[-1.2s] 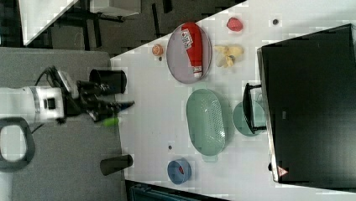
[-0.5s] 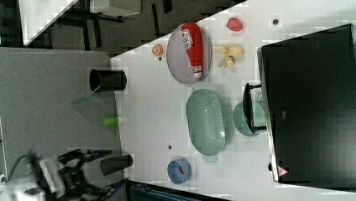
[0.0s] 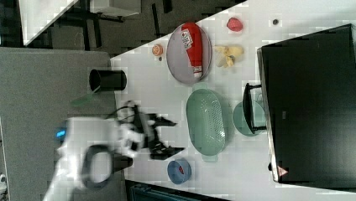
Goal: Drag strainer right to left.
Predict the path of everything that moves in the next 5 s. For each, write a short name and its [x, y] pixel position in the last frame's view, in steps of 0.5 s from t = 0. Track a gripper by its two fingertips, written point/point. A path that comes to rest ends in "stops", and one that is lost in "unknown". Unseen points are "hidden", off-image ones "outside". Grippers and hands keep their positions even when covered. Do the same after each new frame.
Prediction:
green oval strainer: [207, 122] [206, 122] [206, 122] [205, 122] [198, 122] [188, 123] [175, 125] [164, 126] [155, 126] [153, 126] [151, 126]
black robot gripper: [177, 124]/[185, 148] [186, 119]/[193, 143] [196, 115]/[201, 137] [205, 111]/[209, 132] [198, 111]/[201, 132] [188, 113]/[190, 132] [175, 116]/[177, 135] [165, 117]/[166, 136] [157, 117]/[158, 135] [151, 117]/[152, 134] [145, 116]/[147, 134]

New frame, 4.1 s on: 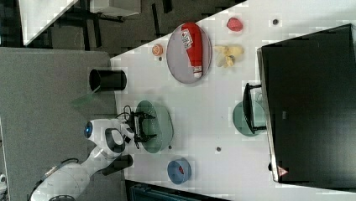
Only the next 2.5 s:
black robot gripper: [156, 117]/[157, 135] [150, 116]/[152, 134] [144, 116]/[146, 133] [139, 114]/[143, 132] [144, 102]/[155, 130] [148, 93]/[165, 128]

